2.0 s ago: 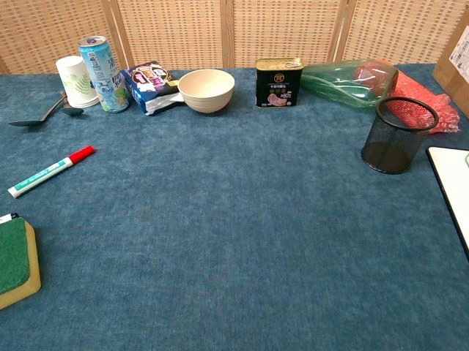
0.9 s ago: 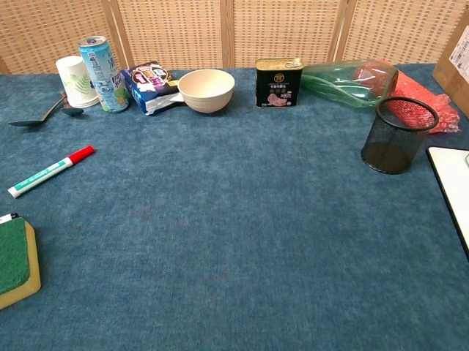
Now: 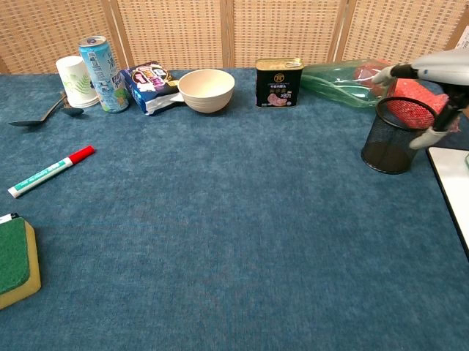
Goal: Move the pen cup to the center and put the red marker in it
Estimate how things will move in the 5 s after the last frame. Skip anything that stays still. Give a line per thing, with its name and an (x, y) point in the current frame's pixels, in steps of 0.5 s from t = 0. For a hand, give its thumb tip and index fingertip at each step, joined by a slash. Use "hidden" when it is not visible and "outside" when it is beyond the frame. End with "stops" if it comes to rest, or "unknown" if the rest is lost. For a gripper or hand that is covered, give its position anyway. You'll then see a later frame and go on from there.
black mesh pen cup: (398, 135) (398, 135) (403, 137) (298, 148) (180, 172) (168, 181) stops
right robot hand: (411, 146)/(373, 80) (395, 151)/(364, 98) (392, 152)/(376, 117) (289, 169)/(266, 126) (167, 196)/(140, 148) (159, 204)/(133, 151) (182, 194)/(136, 113) (255, 108)/(213, 5) (429, 78)/(451, 0) outside outside

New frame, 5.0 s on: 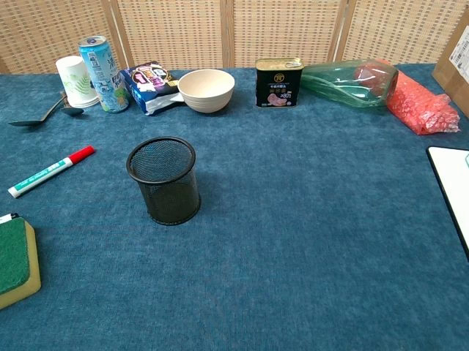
red-capped marker: (52, 171) (52, 171) (52, 171) (52, 171) (52, 171) (52, 171) (52, 171) (48, 170) (38, 166) (33, 163) (33, 163)
left robot hand: outside outside (0, 182)/(54, 124) (0, 180)/(46, 128) (0, 176)/(27, 140) (8, 179)/(53, 129) (26, 190)/(79, 139) (30, 186)/(81, 136) (15, 173)/(62, 128) (11, 168)/(46, 132) (22, 168)/(45, 143)

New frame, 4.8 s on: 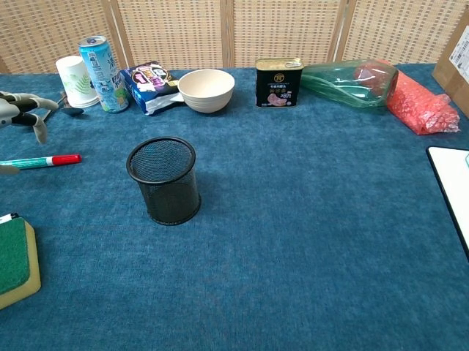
red-capped marker: (33, 163) (33, 163) (33, 164) (33, 163) (34, 156) (42, 116) (72, 74) (125, 88) (159, 121) (169, 166) (171, 168)
left robot hand: (18, 170)/(42, 141) (28, 165)/(49, 145) (34, 170)/(48, 153) (39, 170)/(49, 155) (43, 165)/(50, 150) (50, 124)/(52, 104) (76, 91)/(66, 54) (129, 108)/(115, 63) (157, 122)/(157, 79) (128, 124)/(152, 76) (15, 91)/(37, 38)

